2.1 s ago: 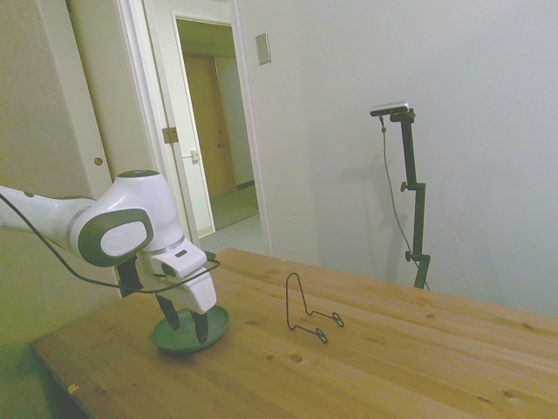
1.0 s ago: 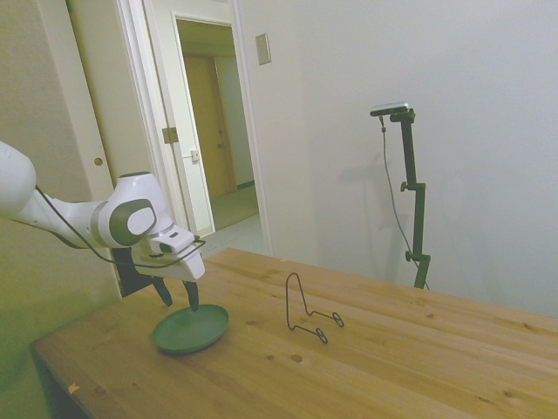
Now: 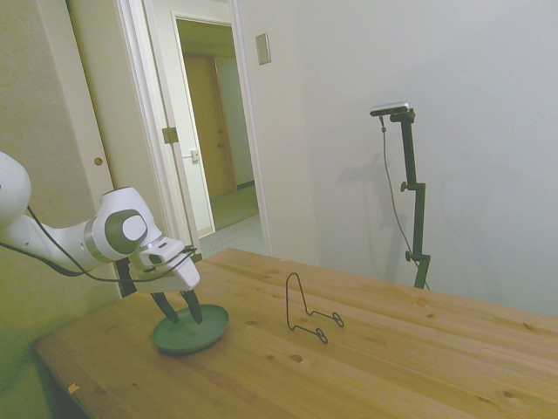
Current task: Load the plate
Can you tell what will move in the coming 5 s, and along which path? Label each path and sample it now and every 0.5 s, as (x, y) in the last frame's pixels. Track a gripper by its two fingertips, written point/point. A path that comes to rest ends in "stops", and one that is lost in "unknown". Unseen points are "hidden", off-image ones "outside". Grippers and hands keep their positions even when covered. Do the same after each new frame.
green plate: (191, 329) (191, 329) (191, 329) (191, 329) (191, 329) (191, 329) (191, 329) (191, 329) (193, 330) (197, 332) (202, 333)
gripper: (198, 318)/(177, 318) (197, 311)/(176, 311) (192, 313)/(173, 313) (188, 313)/(169, 313) (184, 308)/(165, 308) (182, 312)/(164, 311) (183, 317)/(165, 316) (188, 316)/(170, 318) (188, 317)/(171, 320) (186, 321)/(178, 322) (184, 322)/(183, 323)

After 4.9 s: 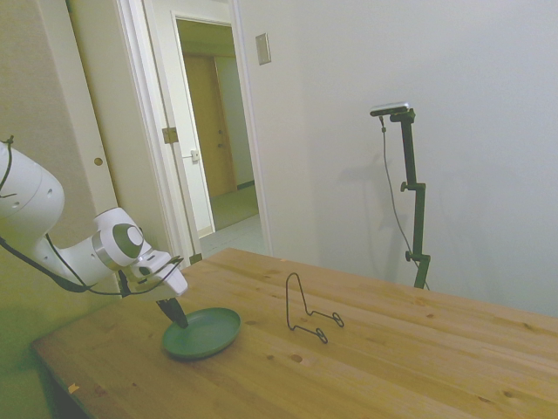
green plate: (201, 333) (202, 333) (208, 322) (218, 303) (240, 264) (258, 241) (273, 239) (288, 242) (303, 246) (317, 256) (311, 257)
gripper: (185, 323)/(181, 323) (183, 322)/(183, 322) (187, 313)/(187, 313) (192, 281)/(192, 281) (213, 240)/(213, 240) (228, 215)/(228, 215) (244, 209)/(244, 209) (270, 209)/(270, 209) (275, 215)/(275, 215) (292, 221)/(292, 221) (287, 222)/(287, 222)

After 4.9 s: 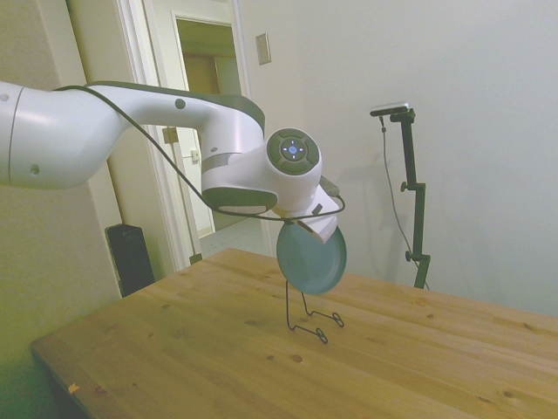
green plate: (311, 255) (309, 266) (306, 273) (310, 282) (311, 290) (309, 292) (307, 292) (305, 294) stops
gripper: (288, 222)/(288, 222) (286, 231)/(286, 231) (283, 236)/(283, 236) (288, 245)/(288, 245) (291, 253)/(291, 253) (289, 255)/(289, 255) stops

